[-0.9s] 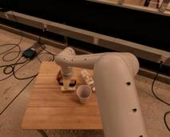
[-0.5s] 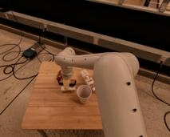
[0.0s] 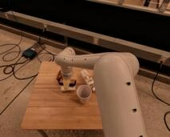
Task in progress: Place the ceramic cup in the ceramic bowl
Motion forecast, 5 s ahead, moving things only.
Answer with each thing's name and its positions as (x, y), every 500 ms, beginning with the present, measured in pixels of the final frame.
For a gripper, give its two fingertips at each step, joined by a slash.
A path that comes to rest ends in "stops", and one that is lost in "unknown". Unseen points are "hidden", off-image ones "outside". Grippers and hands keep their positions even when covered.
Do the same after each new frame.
robot's right gripper: (66, 90)/(70, 77) (66, 90)/(70, 77) (66, 90)/(70, 77) (66, 90)/(70, 76) (66, 88)/(70, 74) (66, 88)/(70, 73) (65, 93)/(69, 76) (71, 93)/(76, 76) (77, 91)/(82, 74) (81, 90)/(86, 74) (83, 92)/(87, 76)

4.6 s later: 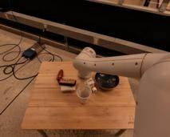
white ceramic cup: (84, 94) (84, 94) (84, 93) (85, 91) (88, 87) (92, 80) (98, 76) (104, 74) (106, 75) (107, 76) (107, 77)
robot's right gripper: (81, 91)/(86, 75) (83, 92)/(87, 76) (84, 92)/(87, 81) (86, 87)/(86, 86) (88, 83)/(88, 82) (92, 78)/(92, 77) (100, 72)/(101, 71) (106, 72)/(106, 71) (108, 73)/(109, 73) (108, 75)/(109, 74) (106, 78)/(112, 73)

